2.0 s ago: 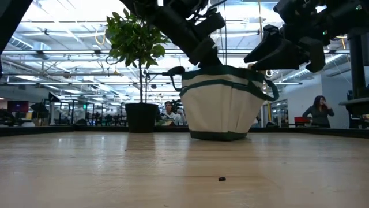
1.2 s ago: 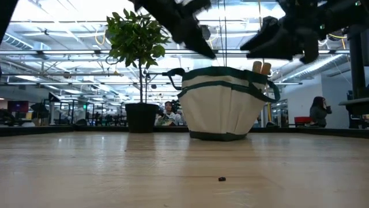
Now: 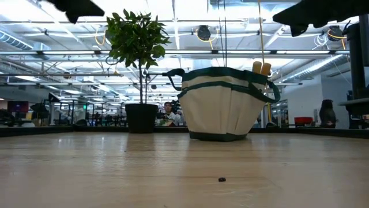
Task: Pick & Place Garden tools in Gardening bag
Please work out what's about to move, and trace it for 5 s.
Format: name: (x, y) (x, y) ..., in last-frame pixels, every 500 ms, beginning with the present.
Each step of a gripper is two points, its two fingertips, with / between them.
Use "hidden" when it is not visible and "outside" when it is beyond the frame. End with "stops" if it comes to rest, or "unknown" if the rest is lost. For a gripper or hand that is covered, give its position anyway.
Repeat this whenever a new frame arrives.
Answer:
robot's left gripper: (107, 14)/(107, 14) (98, 28)/(98, 28) (92, 29)/(92, 29) (93, 41)/(93, 40) (95, 44)/(95, 44) stops
robot's right gripper: (276, 14)/(276, 14) (292, 25)/(292, 25) (304, 24)/(304, 24) (308, 22)/(308, 22) (307, 33)/(307, 33) (304, 45)/(304, 45) stops

